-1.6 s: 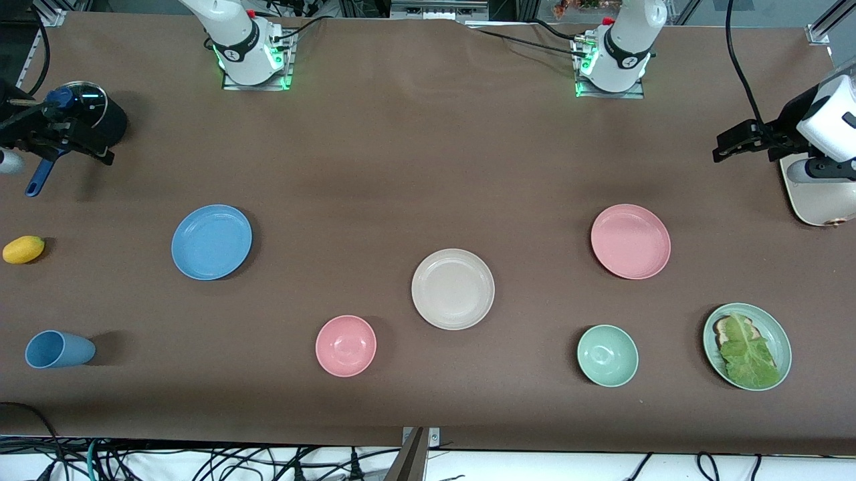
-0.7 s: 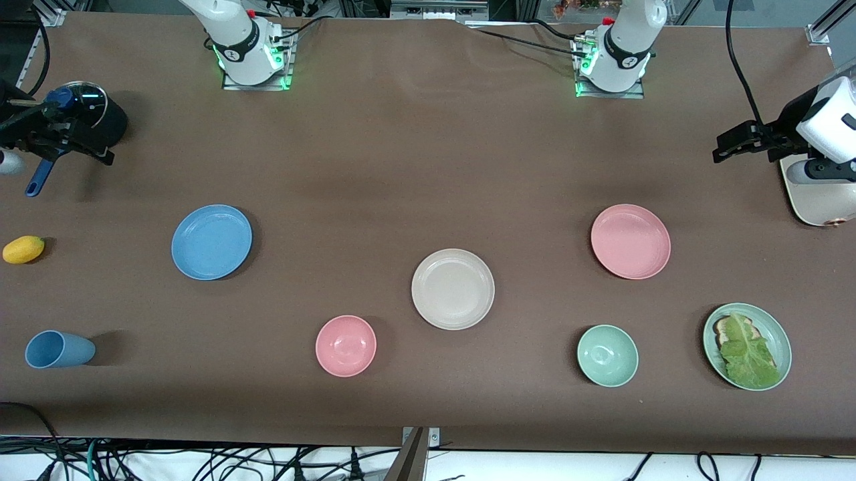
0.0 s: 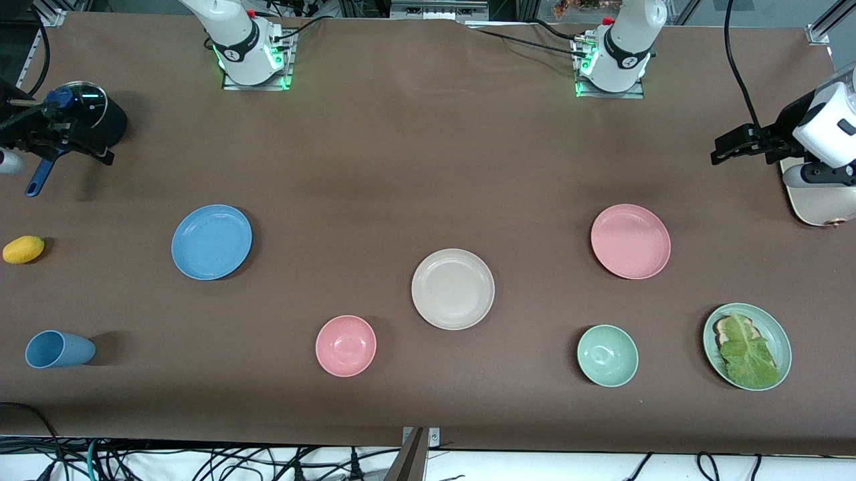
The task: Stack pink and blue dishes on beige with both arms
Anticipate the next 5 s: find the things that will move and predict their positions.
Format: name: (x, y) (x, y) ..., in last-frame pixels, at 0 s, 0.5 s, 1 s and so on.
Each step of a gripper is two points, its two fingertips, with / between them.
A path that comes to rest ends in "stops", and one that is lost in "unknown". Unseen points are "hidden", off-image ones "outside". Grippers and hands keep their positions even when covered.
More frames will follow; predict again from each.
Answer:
robot's left gripper: (713, 160)/(763, 159) (699, 177)/(748, 177) (685, 200)/(730, 199) (706, 210)/(747, 211) (701, 230)/(734, 231) (684, 242)/(710, 244) (661, 245)/(685, 247) (651, 243)/(674, 245) (653, 245)/(663, 246) (658, 245)/(659, 245) (667, 250)/(669, 250)

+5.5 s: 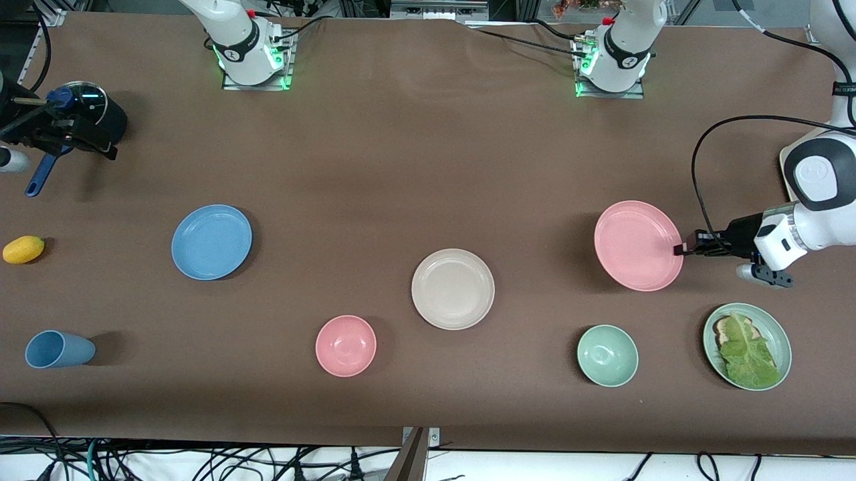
pink plate: (639, 246) (581, 247) (513, 258) (469, 269) (456, 278) (456, 289) stops
robot's left gripper: (675, 251)/(676, 252) (625, 249)/(626, 249) (555, 251)/(557, 251) (508, 259)/(510, 258) (493, 265)/(495, 265) (493, 276)/(495, 276) (491, 280)/(498, 278) (488, 288)/(508, 284) (505, 287)/(534, 281) (543, 289)/(580, 288) (607, 288)/(648, 293)
robot's right gripper: (62, 152)/(112, 155) (61, 152)/(112, 155) (61, 152)/(112, 155) (61, 152)/(111, 155) (61, 152)/(111, 155) (61, 152)/(111, 155) (61, 152)/(111, 155) (62, 152)/(112, 156) (91, 171)/(137, 175) (116, 214)/(155, 219) (141, 236)/(171, 238)

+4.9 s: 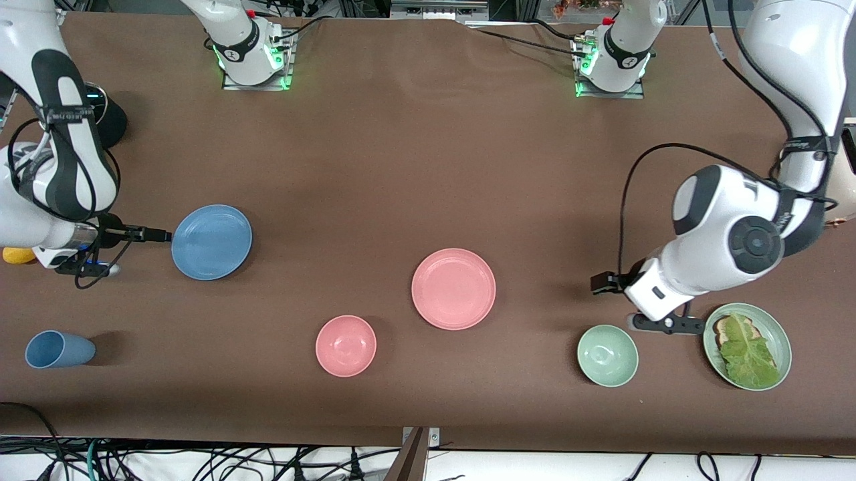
blue plate: (211, 242) (211, 244) (210, 247) (226, 251) (283, 259) (340, 268) (392, 278) (430, 295) (444, 290) (449, 289) (452, 289)
robot's left gripper: (598, 289)/(638, 293) (649, 287)/(690, 295) (688, 265)/(733, 273) (704, 240)/(758, 247) (726, 208)/(781, 213) (720, 171)/(772, 177) (711, 155)/(761, 160) stops
robot's right gripper: (137, 234)/(168, 237) (159, 240)/(183, 243) (173, 242)/(180, 243) (180, 240)/(181, 240) (215, 243)/(216, 243) (286, 244)/(288, 244) (361, 260)/(363, 261) (397, 275)/(398, 276) (409, 270)/(411, 271) (392, 273)/(413, 280) (311, 260)/(347, 273)

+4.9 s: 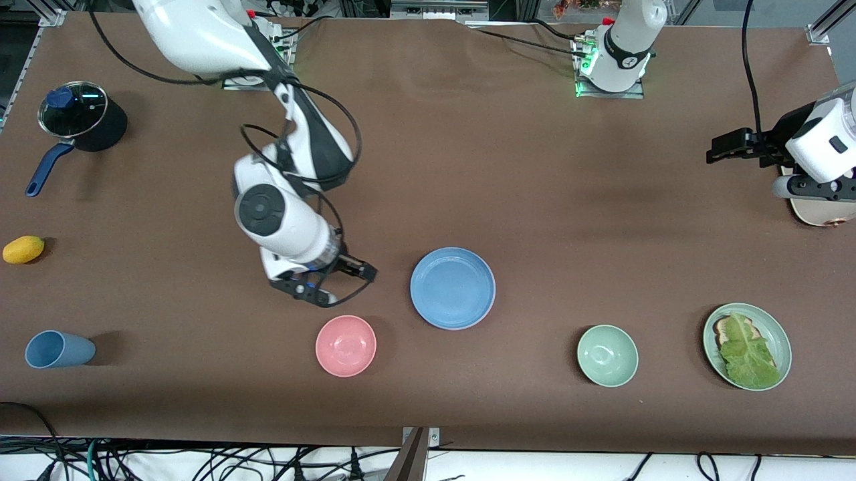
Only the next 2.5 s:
robot's right gripper: (327, 263)/(363, 277) (213, 236)/(257, 246) (104, 190)/(153, 200) (87, 161)/(136, 169) (62, 156)/(110, 166) (60, 162)/(109, 172)

